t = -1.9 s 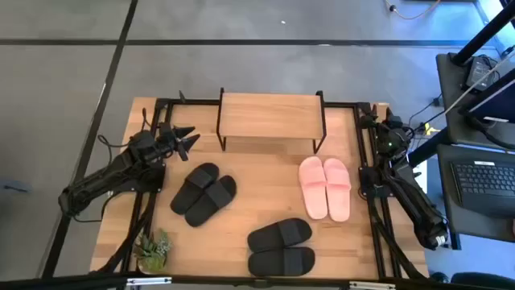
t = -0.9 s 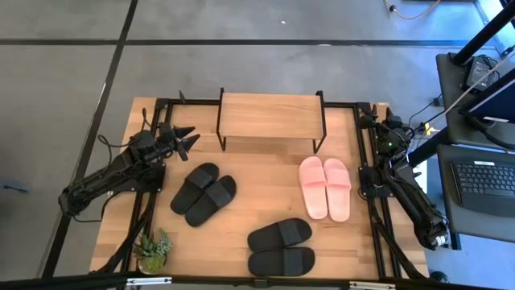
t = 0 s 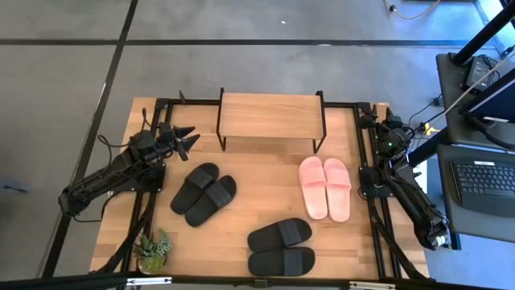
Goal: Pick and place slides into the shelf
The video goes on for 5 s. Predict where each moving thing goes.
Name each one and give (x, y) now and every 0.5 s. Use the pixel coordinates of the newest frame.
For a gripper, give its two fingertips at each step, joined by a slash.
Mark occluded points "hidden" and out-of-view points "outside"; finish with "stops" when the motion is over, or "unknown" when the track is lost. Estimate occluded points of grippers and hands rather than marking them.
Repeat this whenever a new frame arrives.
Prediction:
robot's right gripper: (375, 106)/(387, 108) (375, 106)/(387, 108) (375, 106)/(387, 108) (375, 106)/(387, 108) (375, 106)/(387, 108) (362, 104)/(373, 103) (364, 97)/(376, 89) (352, 120)/(359, 107) (336, 150)/(336, 136) (332, 172)/(332, 158) (338, 186)/(339, 173)

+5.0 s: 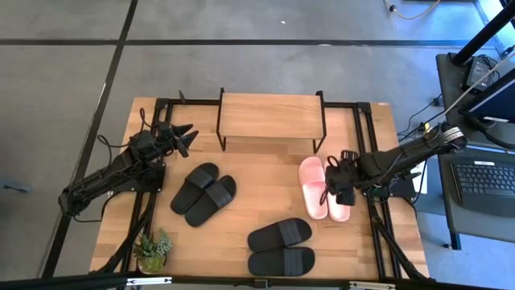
pink slide: (337, 189) (337, 189) (337, 189) (337, 191) (338, 193) (331, 176) (319, 147) (306, 111) (296, 97) (308, 106) (309, 112)
robot's right gripper: (338, 186)/(339, 173) (338, 187)/(340, 175) (335, 183)/(337, 171) (336, 185)/(339, 176) (339, 184)/(339, 183) (344, 181)/(345, 180) (329, 150)/(329, 149) (311, 94)/(312, 93) (299, 83)/(300, 82) (311, 93)/(311, 92) (308, 100)/(309, 99)

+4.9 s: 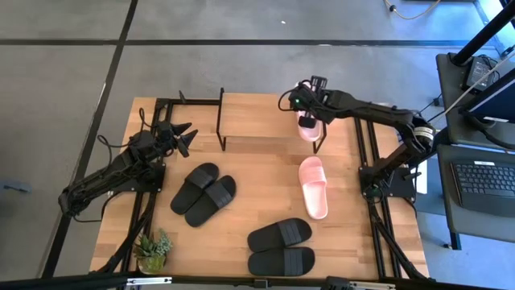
robot's right gripper: (308, 98)/(308, 98) (308, 103)/(309, 100) (308, 104)/(310, 98) (306, 108)/(309, 96) (309, 114)/(313, 102) (310, 147)/(309, 133) (314, 174)/(314, 161) (317, 184)/(318, 172) (316, 183)/(318, 171) (315, 183)/(315, 172) (315, 178)/(315, 177)

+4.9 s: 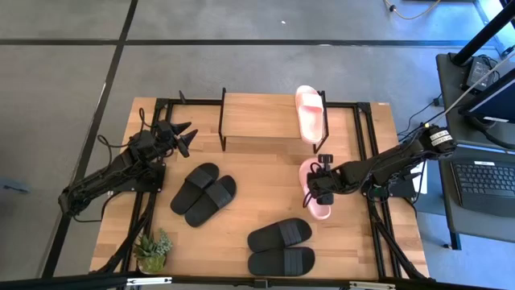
pink slide: (315, 188) (309, 184) (300, 165) (285, 125) (280, 109) (282, 111) (285, 113) stops
robot's right gripper: (315, 179)/(315, 177) (314, 186)/(314, 185) (293, 134)/(294, 133) (285, 100)/(285, 99) (284, 92)/(284, 91) (284, 96)/(284, 96) (287, 98)/(287, 97) (289, 100)/(290, 98) (288, 105)/(291, 96) (291, 108)/(294, 97) (286, 125)/(289, 112)

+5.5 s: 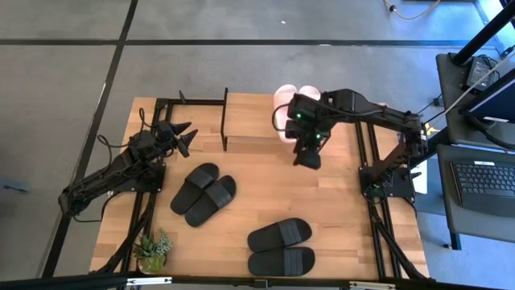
black slide: (282, 261) (282, 261) (282, 261) (282, 261) (282, 261) (282, 261) (282, 261) (280, 260) (279, 260) (279, 260) (285, 243)
robot's right gripper: (295, 165)/(295, 155) (302, 196)/(304, 185) (308, 236)/(315, 226) (309, 264)/(319, 257) (306, 271)/(316, 265) (303, 268)/(313, 262) (297, 271)/(307, 266) (292, 267)/(299, 264) (289, 268)/(295, 264) (291, 267)/(294, 265) (294, 268)/(294, 268)

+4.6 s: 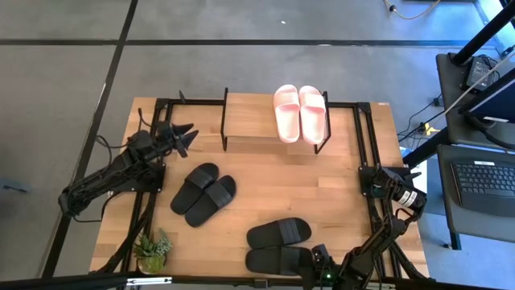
black slide: (279, 260) (287, 239) (295, 218) (299, 202) (297, 197) (296, 195) (295, 195) (294, 194) (293, 192) stops
robot's left gripper: (194, 125)/(198, 131) (191, 123)/(193, 134) (181, 127)/(185, 141) (209, 130)/(211, 144) (233, 153)/(233, 162) (255, 176)/(253, 181) (257, 197)/(257, 200) (257, 202)/(257, 205) (258, 200)/(258, 202) (258, 198)/(258, 199) (258, 197)/(258, 198)
robot's right gripper: (292, 267)/(293, 265) (296, 268)/(296, 267) (311, 237)/(311, 236) (315, 208)/(315, 207) (318, 200)/(318, 199) (317, 199)/(317, 198) (317, 199)/(317, 199) (314, 196)/(314, 195) (311, 195)/(311, 195) (310, 193)/(310, 191) (310, 191)/(309, 188)

